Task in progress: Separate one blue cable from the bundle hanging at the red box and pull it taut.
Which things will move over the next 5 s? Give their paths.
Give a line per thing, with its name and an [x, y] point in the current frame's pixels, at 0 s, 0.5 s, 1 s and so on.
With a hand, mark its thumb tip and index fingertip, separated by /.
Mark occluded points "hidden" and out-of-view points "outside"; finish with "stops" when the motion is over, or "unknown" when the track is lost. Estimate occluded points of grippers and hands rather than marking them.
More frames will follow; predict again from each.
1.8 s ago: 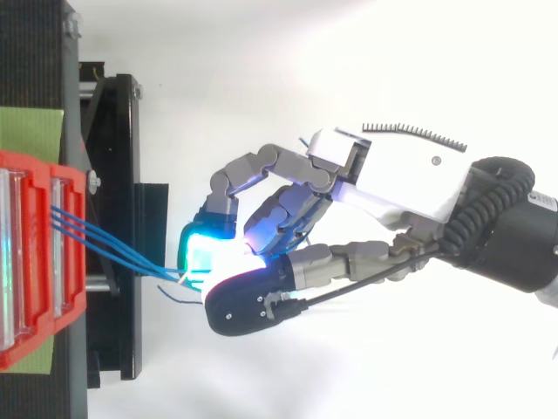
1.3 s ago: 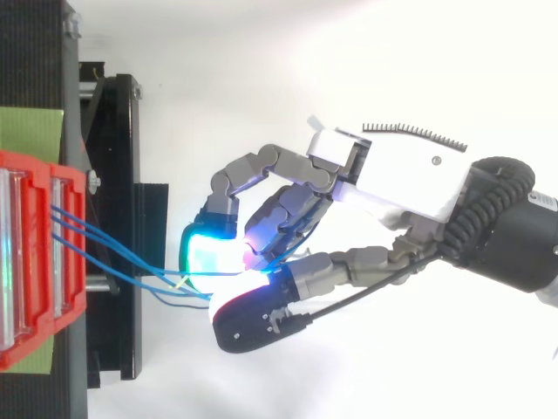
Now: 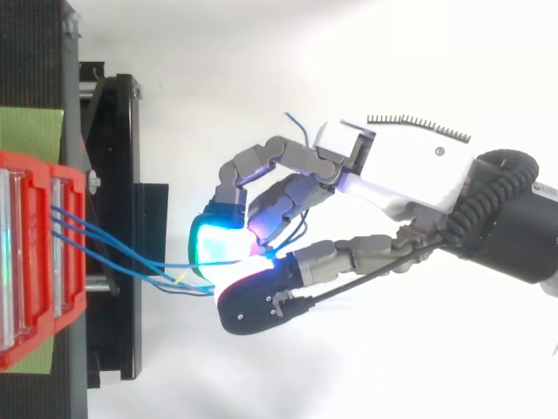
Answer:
blue cable: [179, 265] [180, 262] [182, 259] [189, 257] [194, 253] [195, 252] [195, 252] [195, 254] [197, 255] [200, 259] [201, 260]
blue cable with yellow tag: [162, 275] [162, 276] [162, 277] [163, 280] [162, 282] [163, 280] [163, 281] [163, 282] [161, 282] [158, 280] [153, 266]
long blue cable: [224, 281] [221, 282] [221, 282] [231, 281] [235, 279] [240, 278] [241, 278] [240, 279] [235, 277] [227, 272] [200, 255]
five-fingered robot hand: [218, 303]/[216, 281] [226, 310]/[220, 279] [234, 314]/[225, 277] [246, 307]/[239, 276] [247, 286]/[242, 273] [242, 270]/[243, 271] [241, 269]/[246, 271] [243, 271]/[247, 271] [243, 272]/[246, 272] [240, 277]/[243, 272] [239, 279]/[242, 273]

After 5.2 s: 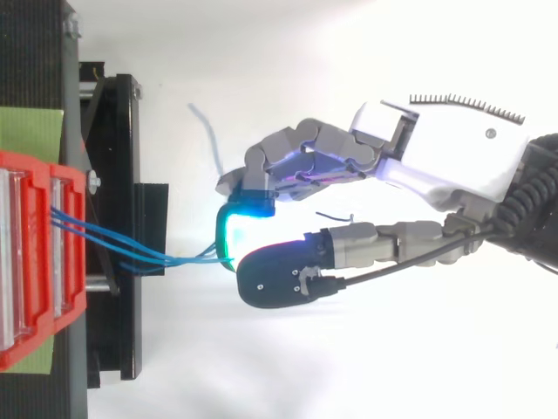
blue cable: [201, 260] [201, 261] [199, 263] [199, 272] [199, 282] [197, 284] [199, 248] [199, 233] [198, 218] [197, 202] [198, 193]
blue cable with yellow tag: [152, 258] [159, 250] stops
five-fingered robot hand: [238, 279]/[242, 273] [228, 283]/[237, 277] [221, 285]/[224, 282] [225, 293]/[225, 291] [228, 301]/[227, 299] [226, 308]/[223, 305] [228, 306]/[223, 308] [227, 298]/[223, 302] [219, 256]/[220, 274] [214, 223]/[218, 252] [221, 202]/[221, 236]

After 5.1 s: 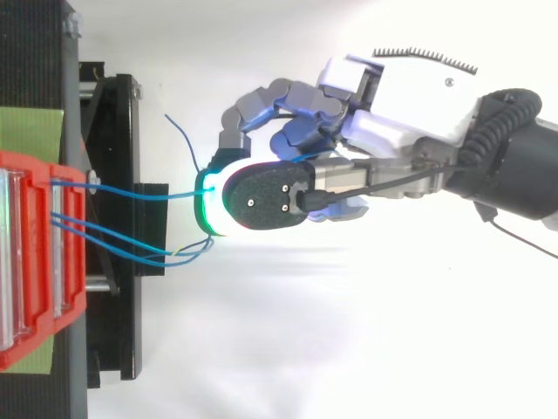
blue cable: [198, 192] [205, 177] [204, 164] [202, 167] [202, 172] [200, 179] [203, 182] stops
five-fingered robot hand: [223, 197]/[221, 233] [235, 180]/[231, 216] [230, 151]/[225, 190] [222, 142]/[218, 179] [219, 149]/[217, 182] [218, 177]/[213, 205] [212, 195]/[213, 217] [211, 200]/[213, 219] [214, 194]/[213, 221] [211, 196]/[216, 223] [213, 194]/[217, 222]

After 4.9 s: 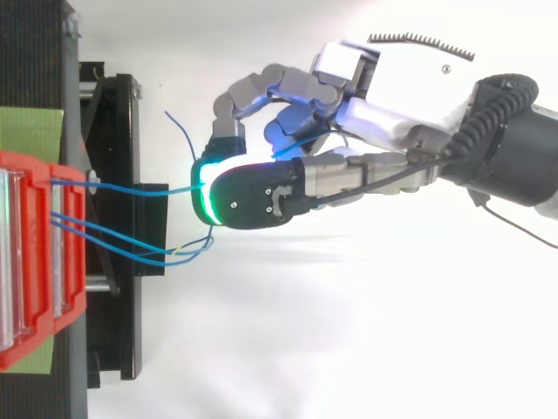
blue cable: [203, 184] [202, 177] [202, 168] [202, 152] [201, 147] [202, 153] [202, 169] [202, 179] stops
five-fingered robot hand: [211, 199]/[218, 223] [219, 175]/[215, 214] [221, 154]/[215, 196] [223, 128]/[219, 169] [208, 127]/[211, 162] [196, 139]/[204, 168] [194, 160]/[203, 184] [197, 184]/[202, 200] [200, 202]/[202, 212] stops

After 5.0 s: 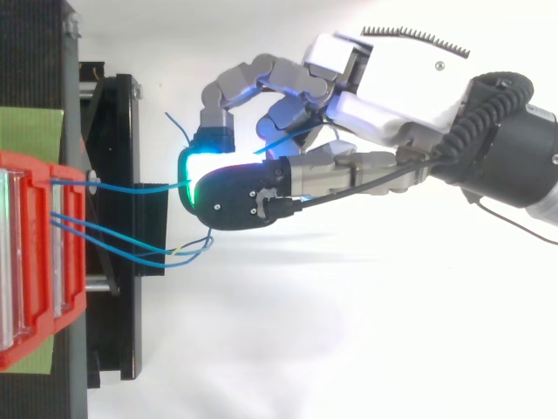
blue cable: [201, 179] [202, 188] [202, 188] [202, 188] [201, 185] [199, 179] [200, 170] [204, 168] [207, 161] [208, 148] [208, 147]
five-fingered robot hand: [196, 202]/[204, 212] [195, 214]/[205, 220] [196, 214]/[205, 220] [197, 215]/[206, 220] [203, 209]/[210, 218] [209, 195]/[214, 209] [211, 174]/[215, 194] [209, 174]/[212, 193] [204, 167]/[209, 181] [201, 153]/[207, 165] [201, 153]/[207, 164]

